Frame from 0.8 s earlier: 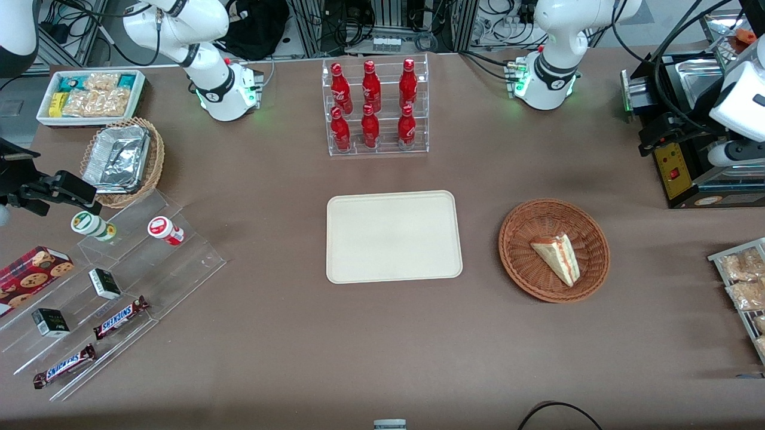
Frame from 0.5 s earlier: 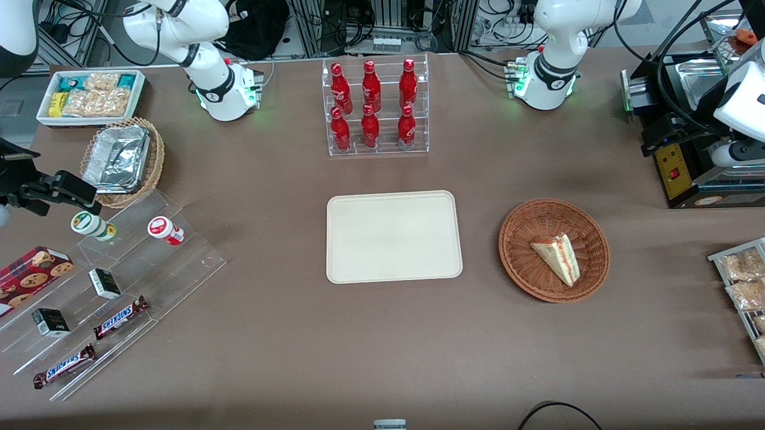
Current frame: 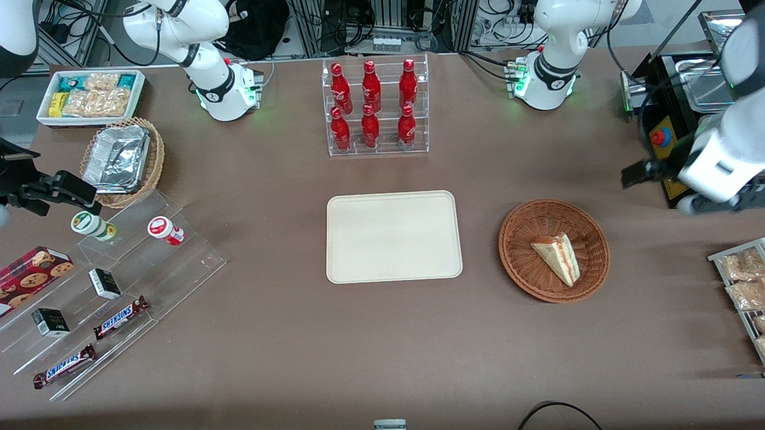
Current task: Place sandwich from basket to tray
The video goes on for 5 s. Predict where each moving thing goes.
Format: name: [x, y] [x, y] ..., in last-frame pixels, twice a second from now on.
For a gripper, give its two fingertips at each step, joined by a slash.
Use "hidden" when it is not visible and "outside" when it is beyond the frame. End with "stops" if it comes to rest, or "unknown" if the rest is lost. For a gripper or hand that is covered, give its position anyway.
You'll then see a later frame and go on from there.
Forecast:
triangular sandwich: [557, 257] [557, 257] [557, 257] [557, 257] [565, 255] [569, 248] [504, 233] [442, 229] [405, 232] [394, 232] [391, 231]
gripper: [625, 184]/[670, 178] [580, 235]/[613, 223] [555, 245]/[582, 228] [549, 257]/[573, 241] [554, 259]/[564, 252] [571, 242]/[578, 238] [507, 219]/[517, 216] [431, 211]/[437, 211] [398, 222]/[403, 222] [391, 223]/[396, 223] [382, 223]/[401, 221]

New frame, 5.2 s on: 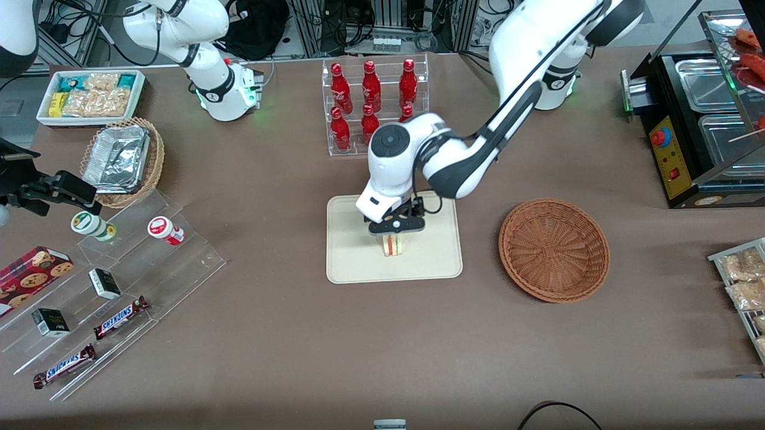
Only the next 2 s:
gripper: [379, 225]/[410, 221] [436, 223]/[474, 208] [526, 203]/[567, 185] [594, 186]/[641, 175] [629, 171]/[680, 164]

